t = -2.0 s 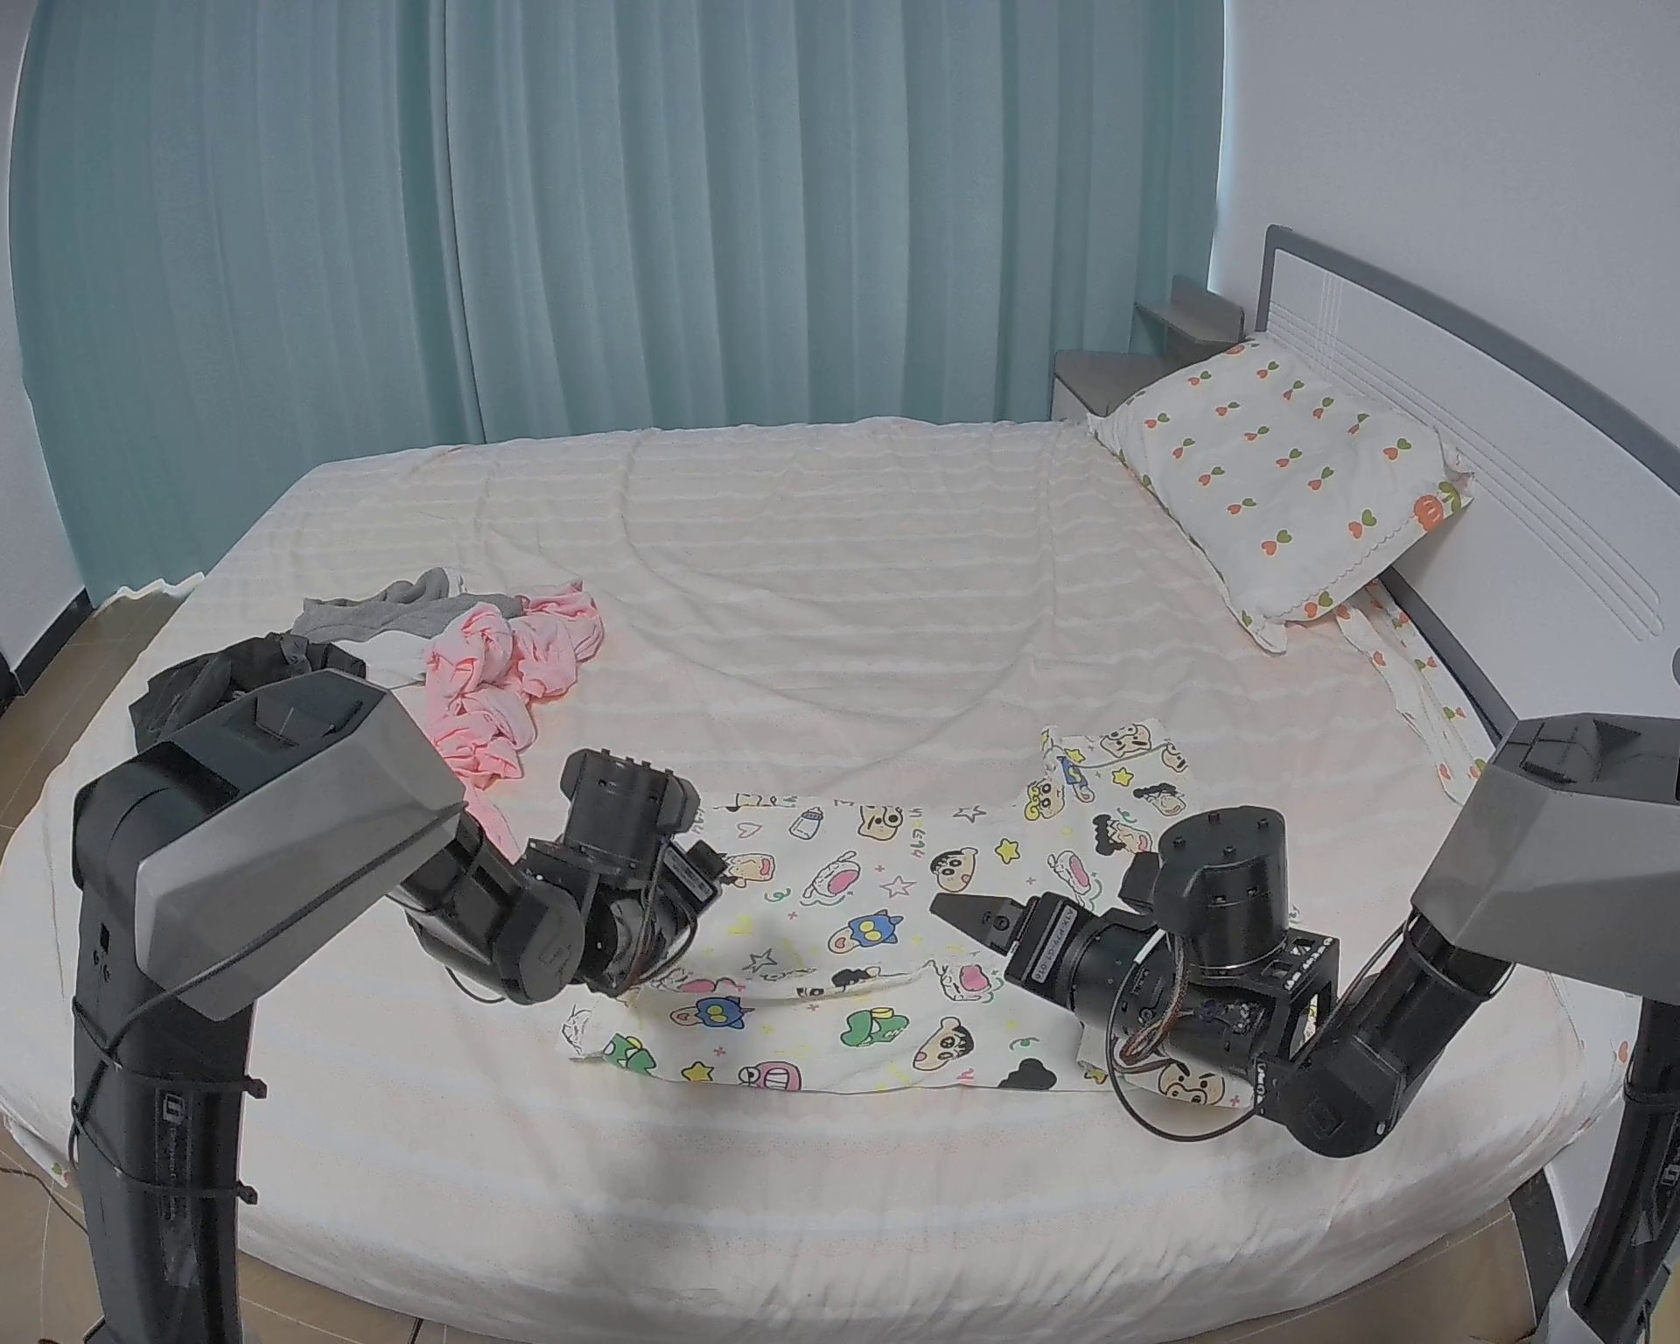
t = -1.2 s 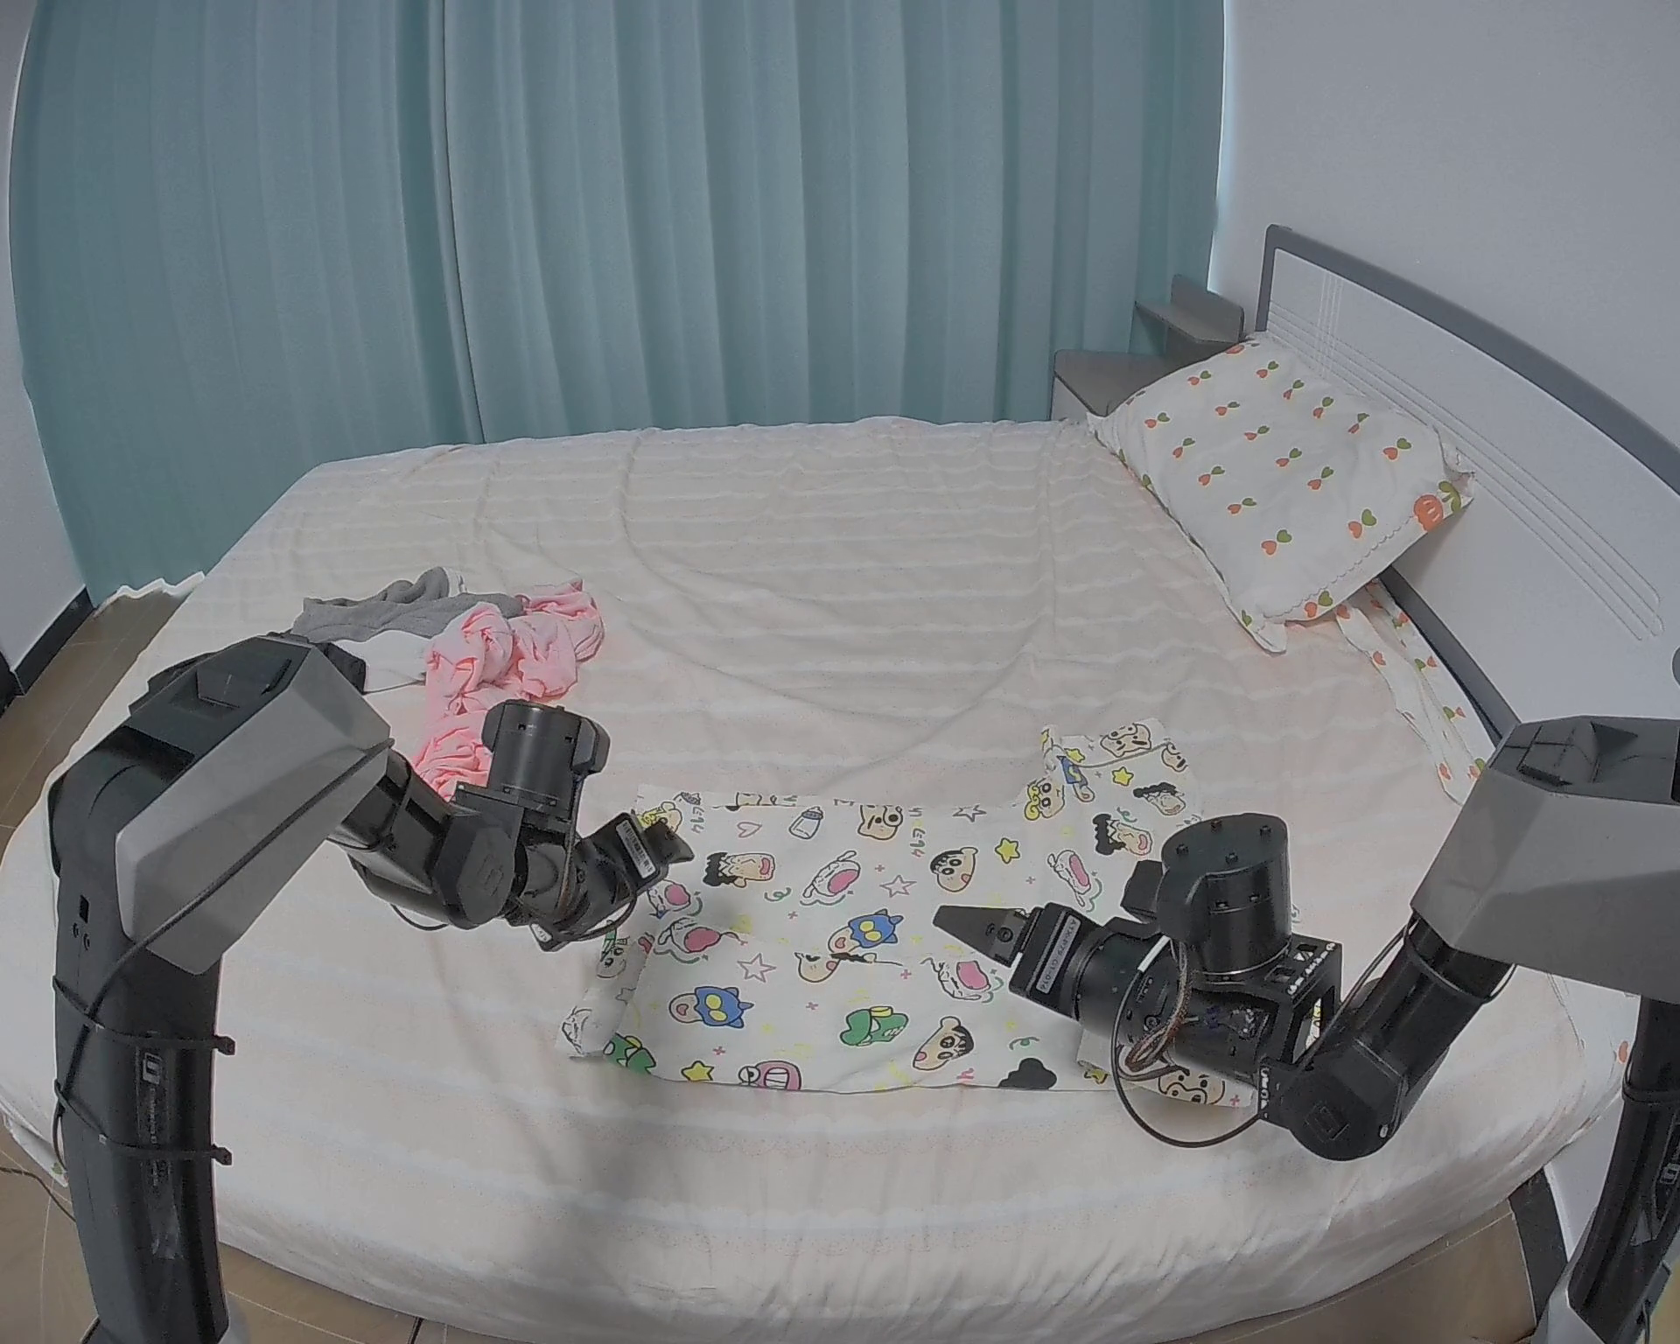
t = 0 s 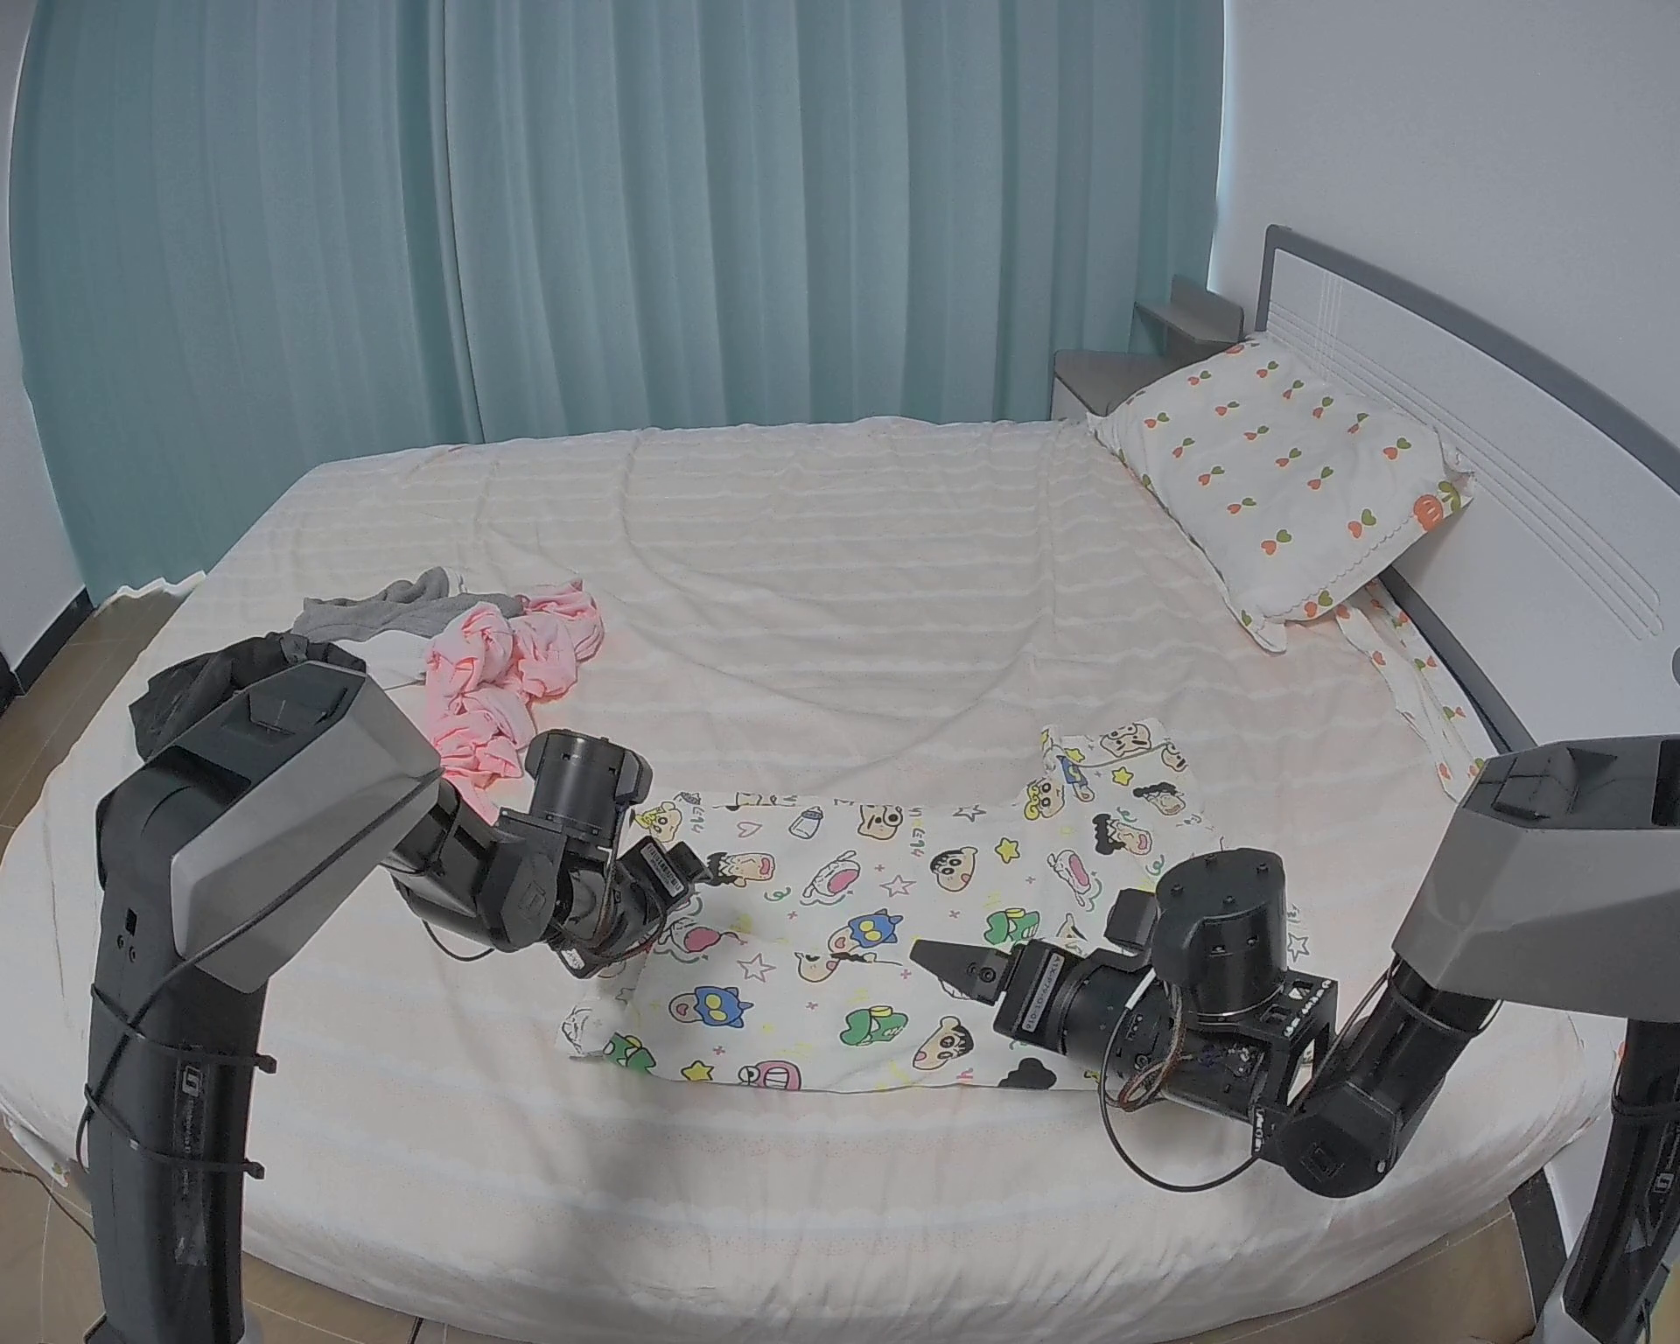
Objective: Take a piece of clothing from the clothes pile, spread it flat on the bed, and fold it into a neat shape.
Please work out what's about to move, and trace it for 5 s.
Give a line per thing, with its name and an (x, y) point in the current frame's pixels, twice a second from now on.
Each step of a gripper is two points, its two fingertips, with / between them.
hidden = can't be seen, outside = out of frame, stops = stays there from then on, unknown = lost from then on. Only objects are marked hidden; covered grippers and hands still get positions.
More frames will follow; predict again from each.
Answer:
robot's left gripper: (615, 949)/(702, 879) (635, 941)/(700, 889) (638, 921)/(643, 917) (607, 902)/(612, 898) (623, 936)/(635, 926) (602, 949)/(683, 870) (607, 944)/(687, 865) (646, 913)/(651, 908) (614, 926)/(618, 923) (598, 915)/(602, 911) (586, 969)/(658, 916)

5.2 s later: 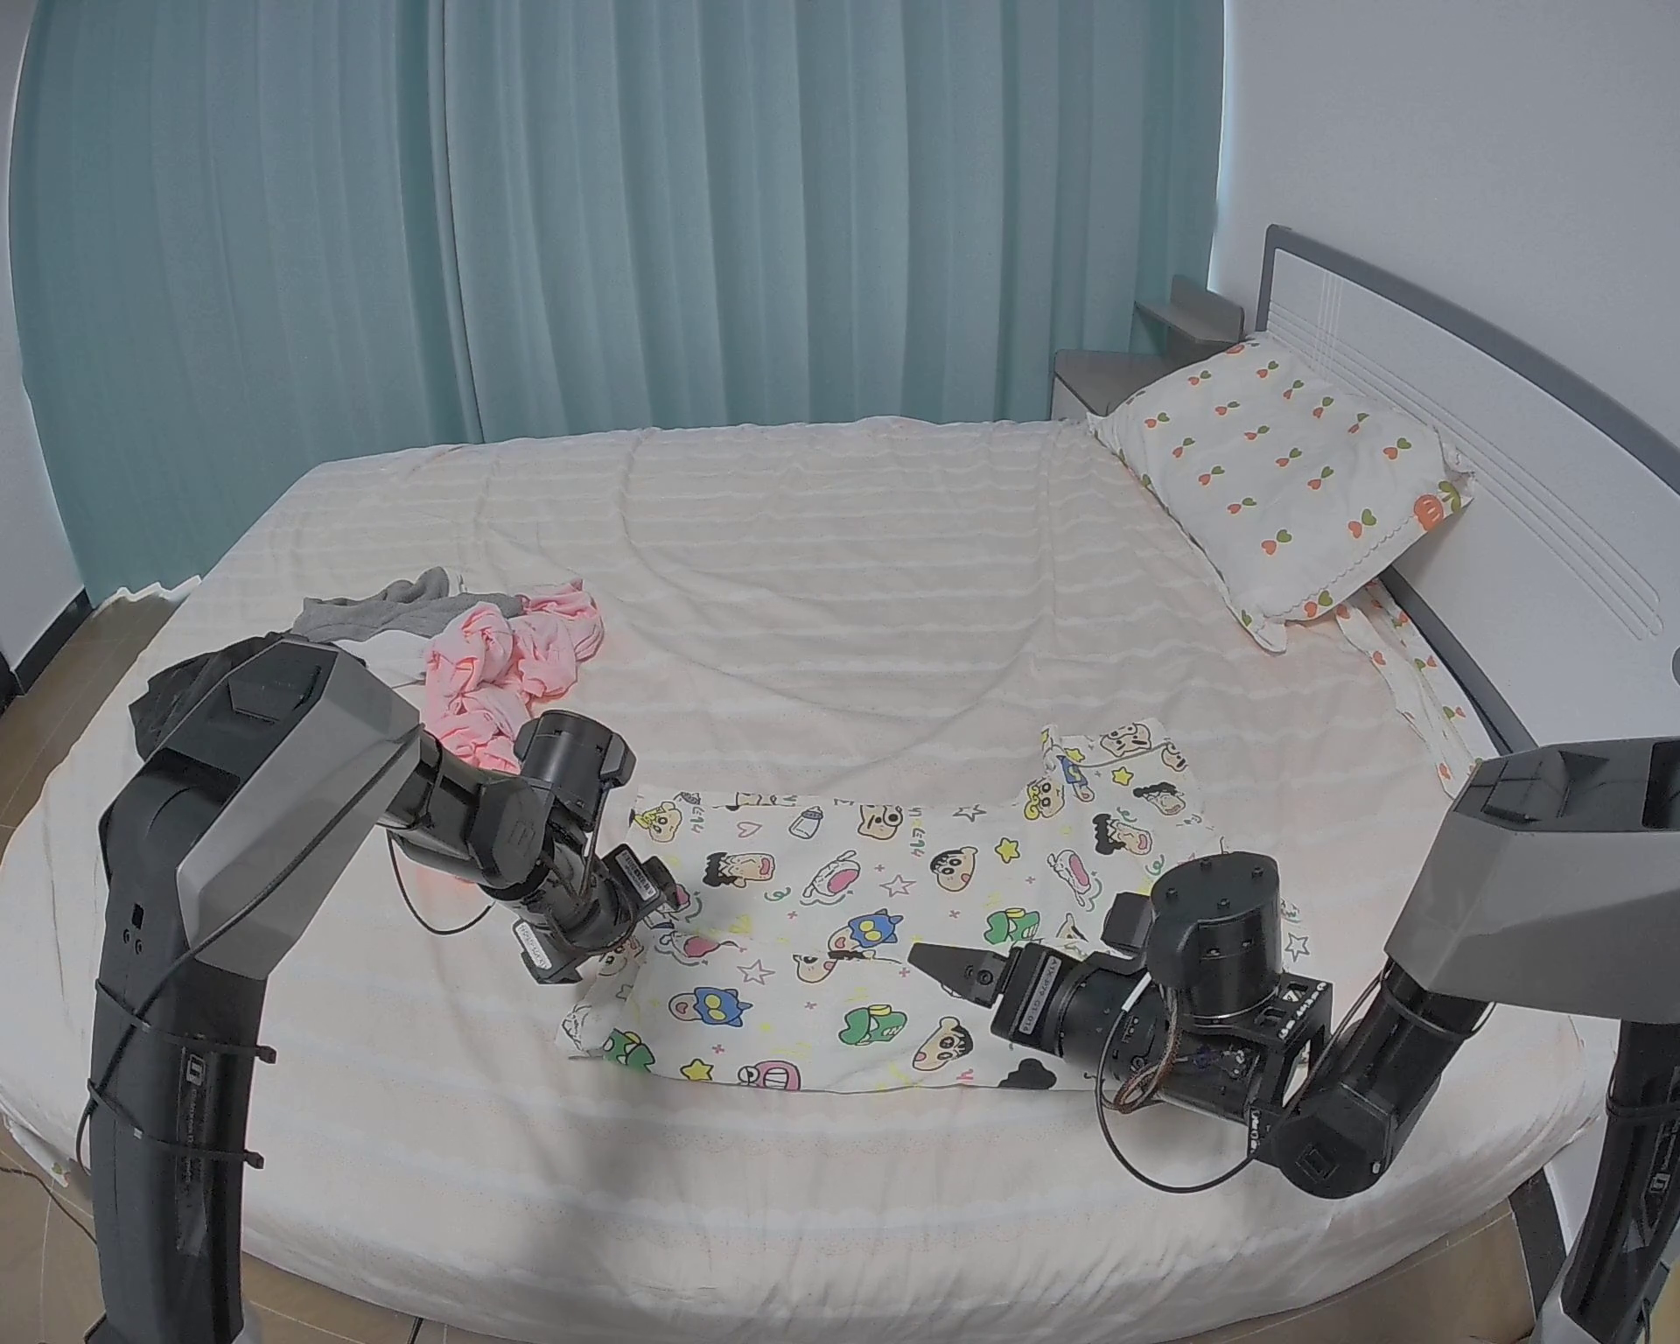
robot's left gripper: (578, 974)/(670, 911) (541, 974)/(641, 929) (551, 992)/(656, 953) (577, 984)/(685, 949) (624, 951)/(629, 949) (631, 979)/(636, 977) (592, 1013)/(597, 1010) (589, 1022)/(593, 1018) (565, 992)/(568, 987) (563, 1003)/(566, 999) (562, 1006)/(566, 1001)
robot's right gripper: (919, 950)/(1017, 990) (919, 951)/(1017, 991) (919, 950)/(1016, 990) (918, 953)/(1016, 992) (917, 956)/(1015, 995) (915, 962)/(1014, 1000) (979, 934)/(1073, 980) (1182, 948)/(1261, 1004) (1195, 983)/(1277, 1035) (1186, 998)/(1269, 1047) (1219, 1004)/(1234, 1013)

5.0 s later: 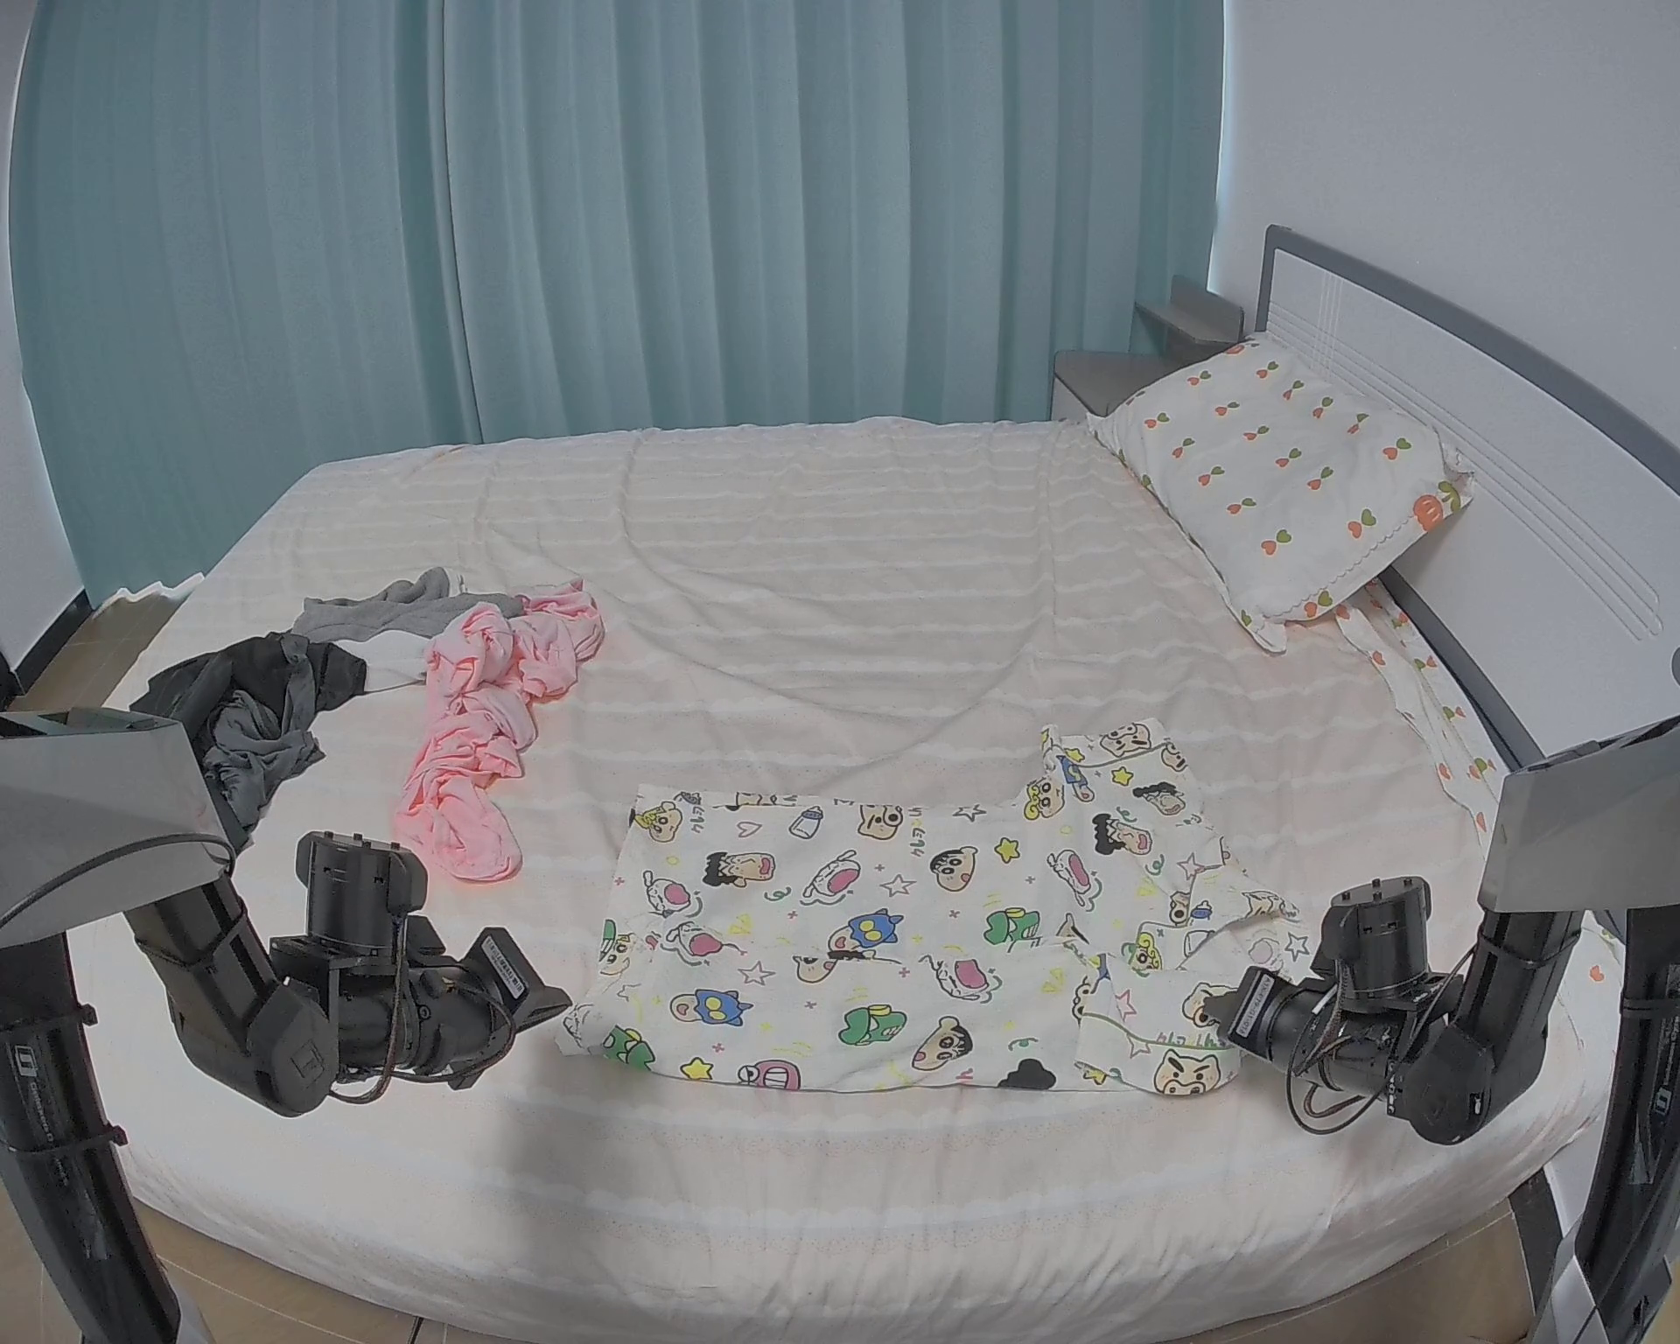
robot's left gripper: (562, 1006)/(566, 1001) (562, 1008)/(565, 1003) (562, 1007)/(565, 1003) (562, 1007)/(565, 1003) (562, 1007)/(565, 1003) (563, 1007)/(566, 1003) (564, 1010)/(568, 1006) (630, 1039)/(634, 1034) (654, 1042)/(663, 1036) (596, 1080)/(703, 1026) (594, 1064)/(704, 1023)
robot's right gripper: (1219, 1004)/(1234, 1013) (1243, 983)/(1247, 985) (1248, 940)/(1252, 942) (1221, 912)/(1305, 955) (1155, 927)/(1247, 967) (1139, 932)/(1229, 973) (1172, 917)/(1249, 971) (1178, 949)/(1256, 1006) (1167, 998)/(1242, 1047) stops

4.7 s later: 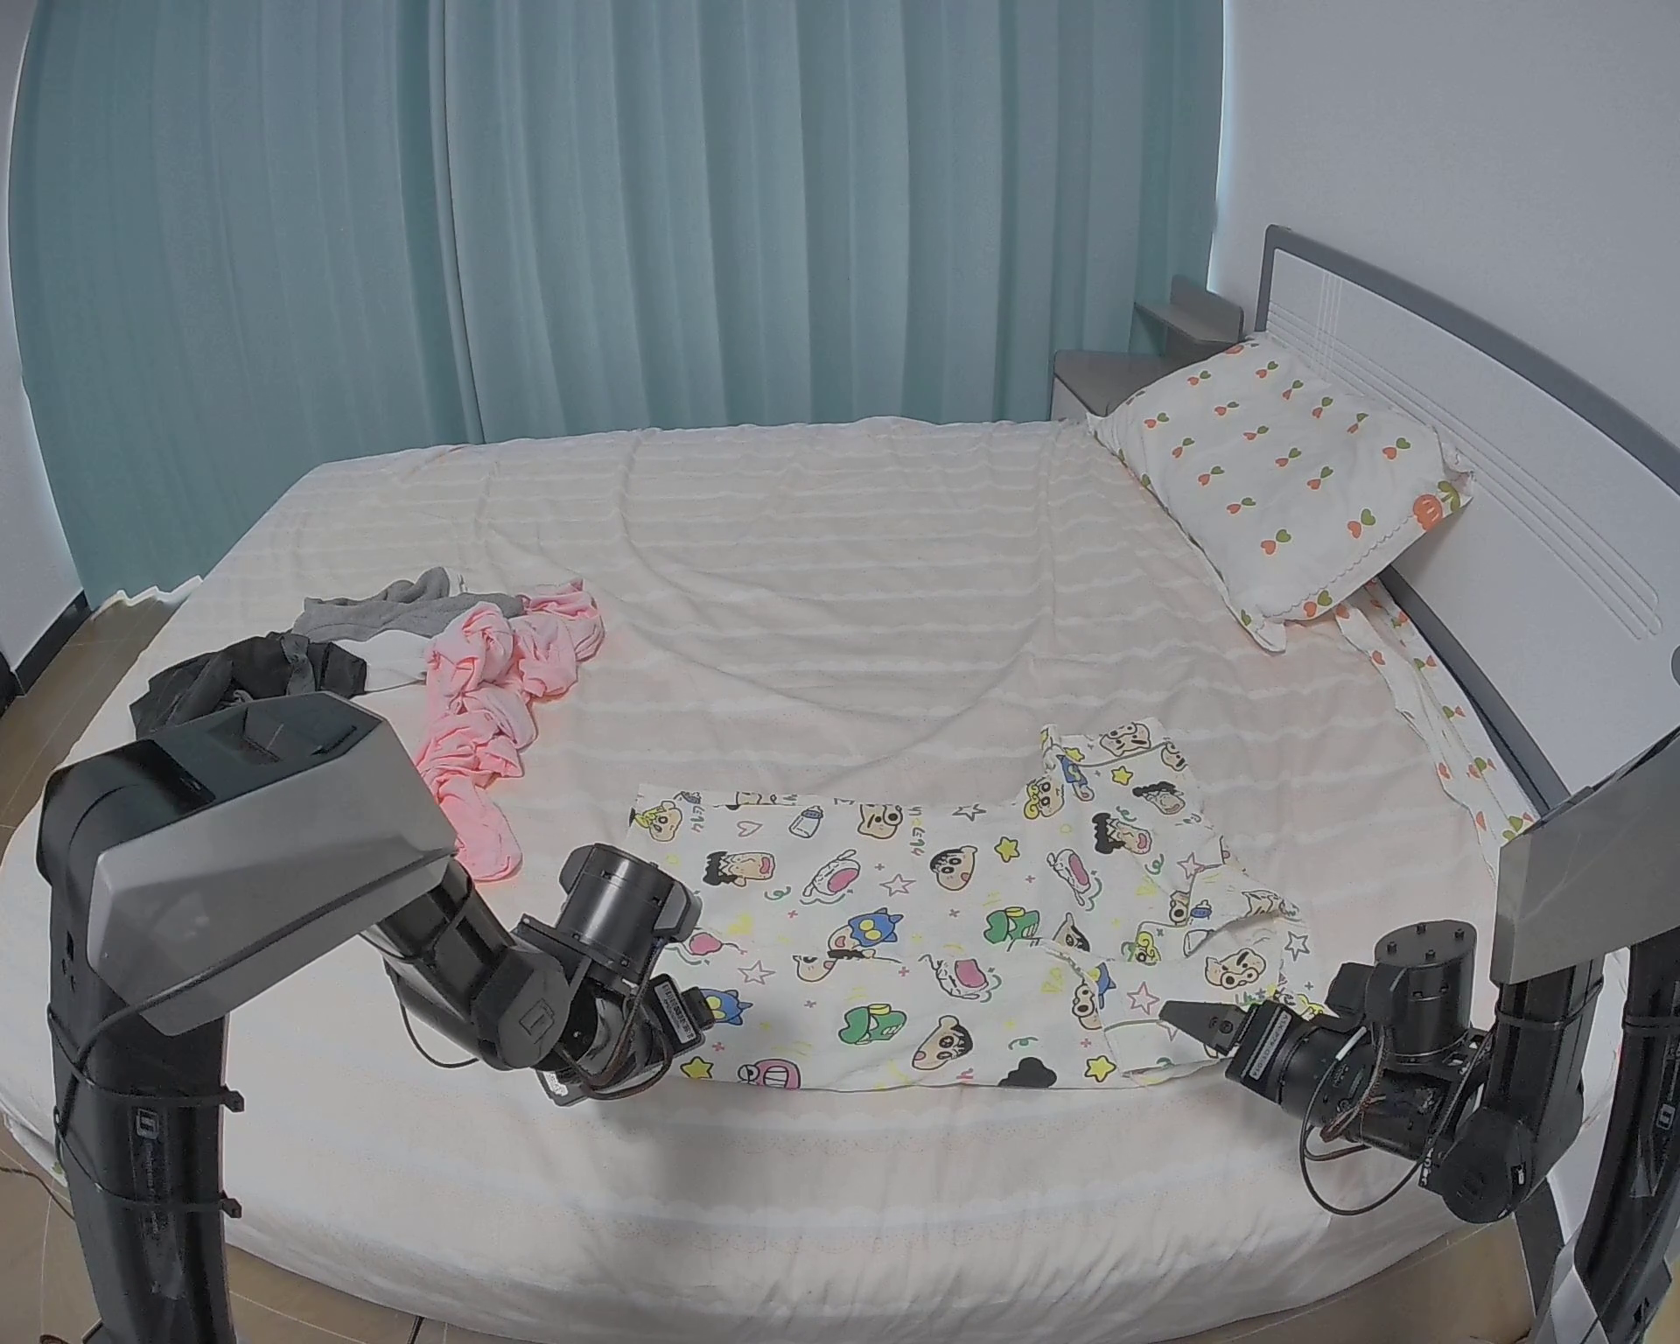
white cartoon-print shirt: (945, 934) (945, 934) (945, 934) (945, 934) (945, 934) (944, 935) (941, 944) (935, 980) (929, 1016) (926, 1025) (924, 1035)
robot's left gripper: (591, 1074)/(700, 1025) (597, 1056)/(707, 1016) (640, 1034)/(671, 1023) (642, 1029)/(648, 1026) (641, 1027)/(647, 1025) (638, 1026)/(644, 1023) (621, 1030)/(627, 1028) (590, 1060)/(596, 1058) (553, 1127)/(560, 1125) (552, 1156)/(563, 1154) (471, 1159)/(591, 1124)
robot's right gripper: (1168, 1009)/(1244, 1057) (1168, 1009)/(1244, 1057) (1173, 1027)/(1250, 1074) (1178, 1060)/(1257, 1104) (1191, 1013)/(1268, 1060) (1199, 987)/(1242, 1015) (1226, 1003)/(1231, 1006) (1245, 1029)/(1250, 1033) (1249, 1100)/(1255, 1102) (1237, 1125)/(1251, 1130) (1214, 1074)/(1300, 1109)

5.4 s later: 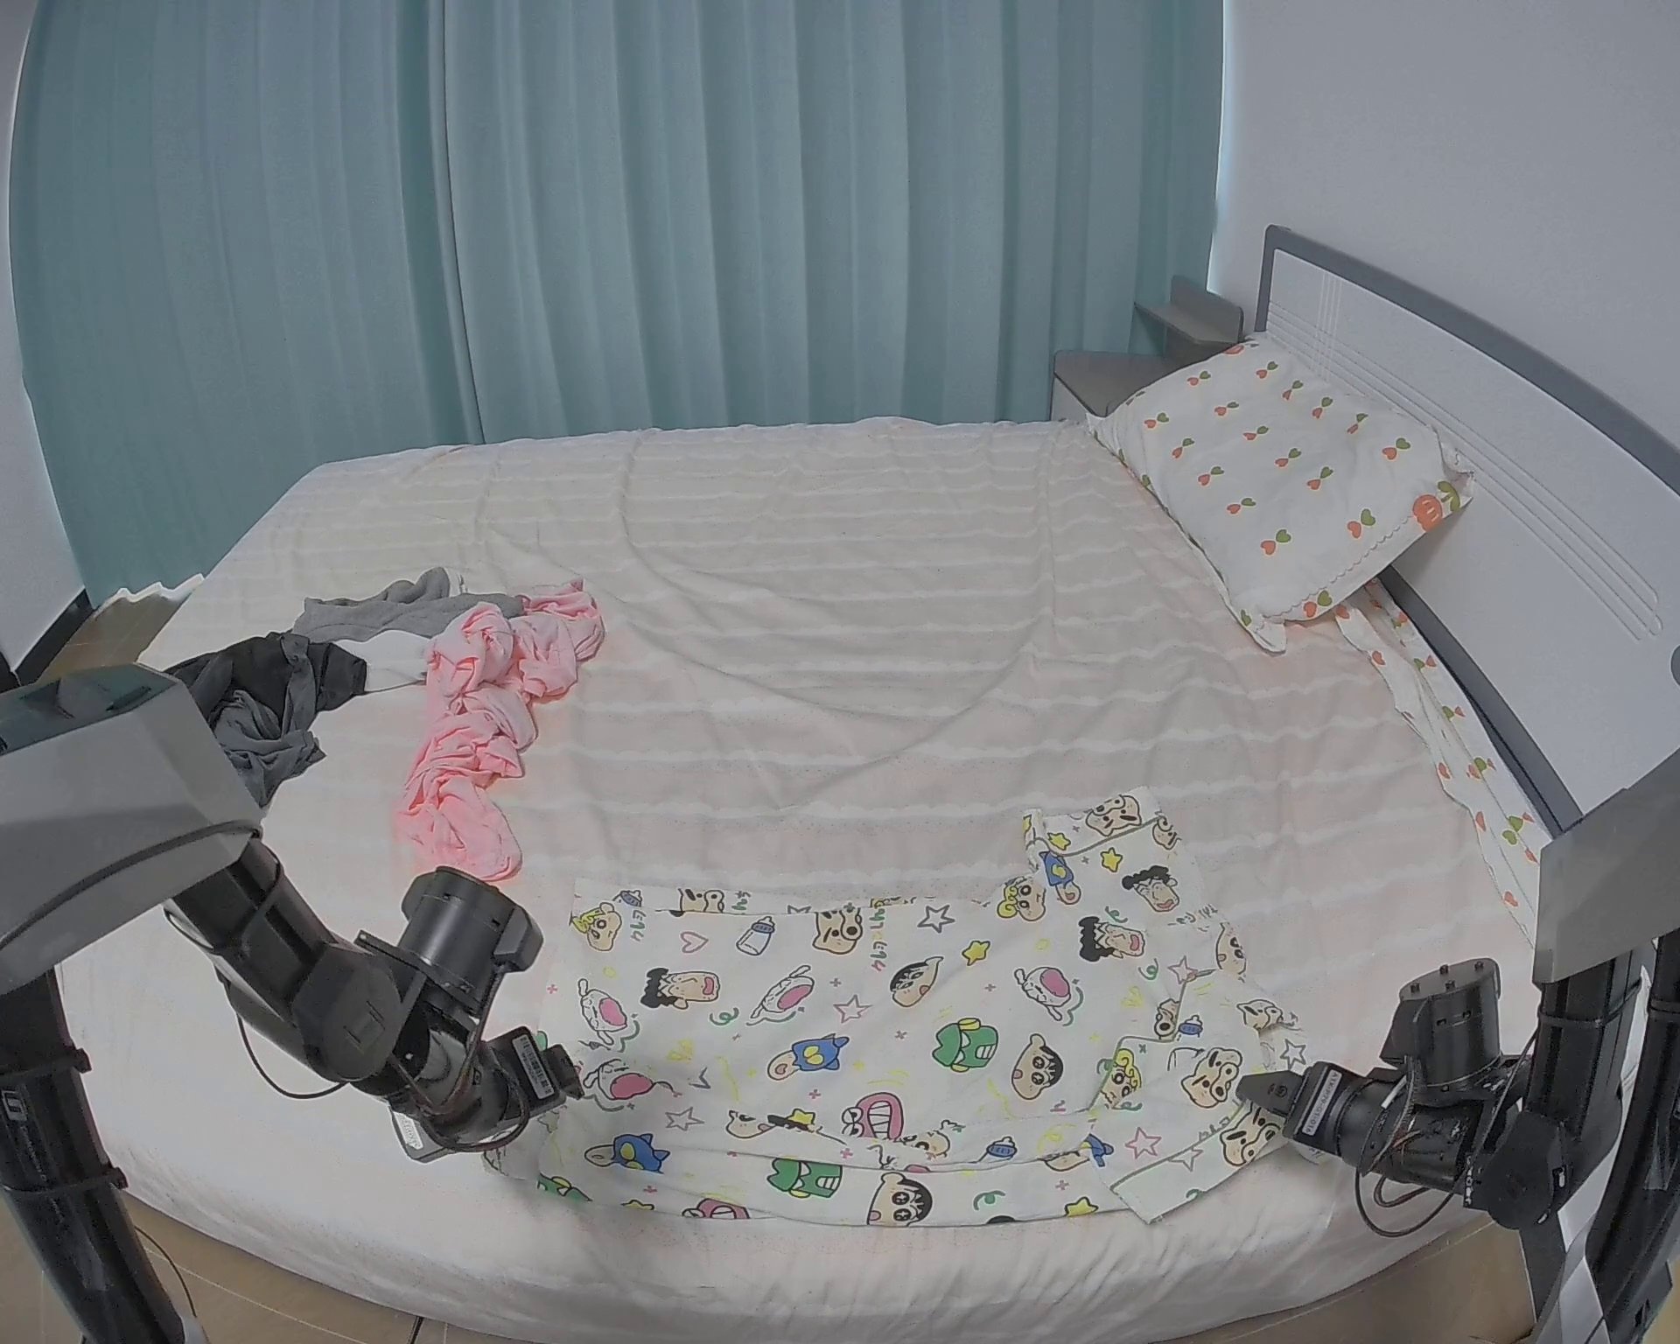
white cartoon-print shirt: (921, 1042) (921, 1042) (921, 1042) (921, 1042) (921, 1042) (921, 1042) (921, 1043) (921, 1047) (921, 1089) stops
robot's left gripper: (457, 1145)/(569, 1094) (480, 1088)/(560, 996) (484, 1049)/(533, 938) (483, 1081)/(531, 972) (483, 1086)/(532, 978) (484, 1089)/(533, 980) (484, 1087)/(532, 978) (482, 1096)/(533, 989) (483, 1105)/(536, 1002) (486, 1020)/(564, 946) (524, 944)/(607, 889)
robot's right gripper: (1251, 1083)/(1338, 1120) (1285, 1030)/(1374, 1062) (1094, 1054)/(1197, 1082) (946, 1149)/(1062, 1164) (934, 1148)/(1051, 1164) (931, 1072)/(1045, 1100) (956, 1066)/(1072, 1094) (1020, 1009)/(1132, 1048) (1048, 973)/(1156, 1017) (1090, 954)/(1195, 998) (1092, 952)/(1197, 996)

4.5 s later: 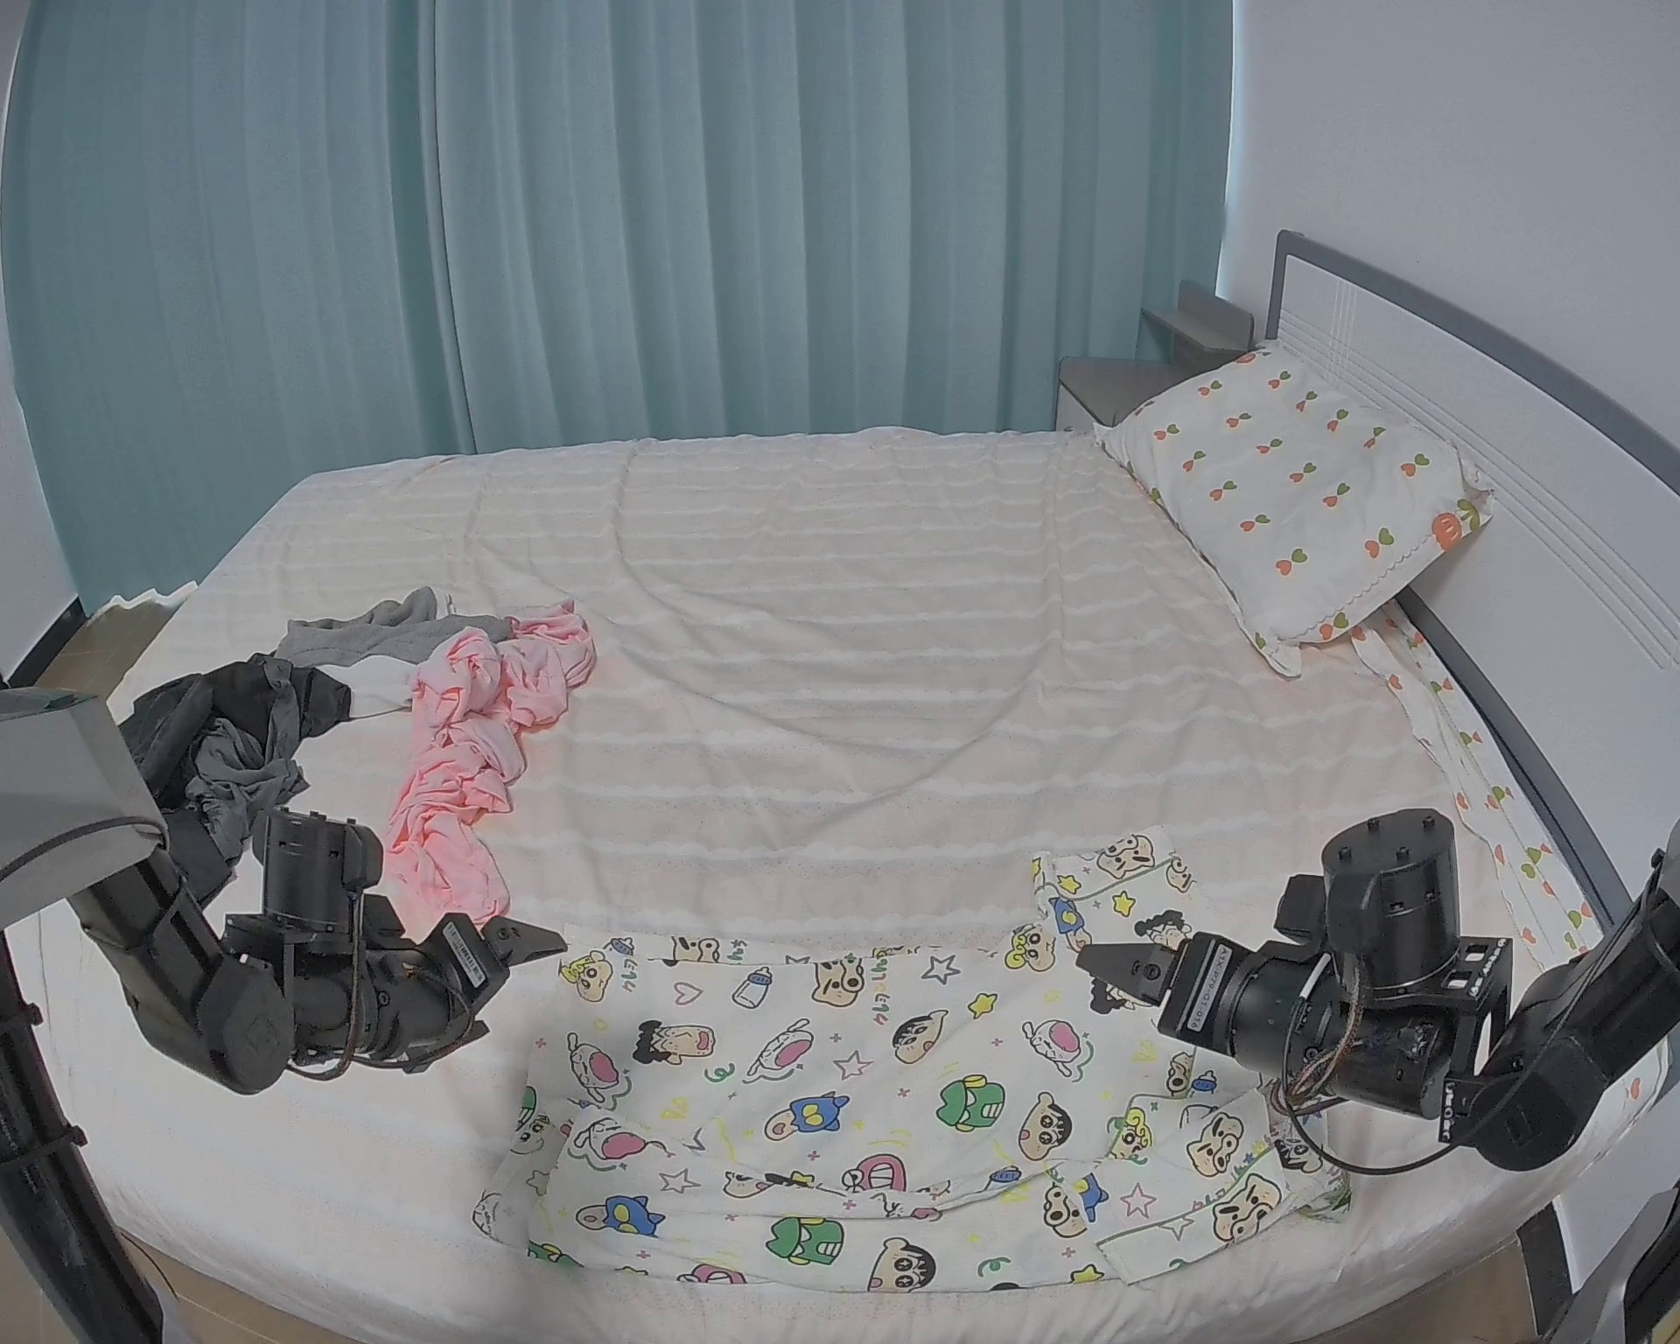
robot's left gripper: (486, 1020)/(564, 946) (524, 944)/(607, 889) (560, 942)/(645, 897) (570, 960)/(657, 922) (627, 949)/(635, 945) (611, 941)/(615, 939) (602, 938)/(607, 936) (591, 940)/(596, 938) (584, 943)/(589, 941) (584, 921)/(589, 919) (576, 884)/(580, 881)
robot's right gripper: (1090, 954)/(1195, 998) (1092, 952)/(1197, 996) (1085, 948)/(1192, 990) (1077, 938)/(1183, 981) (1137, 886)/(1230, 936) (1149, 856)/(1234, 896) (1127, 874)/(1208, 904) (1108, 884)/(1186, 914) (1132, 901)/(1136, 902) (1147, 845)/(1150, 847) (1162, 846)/(1165, 848)

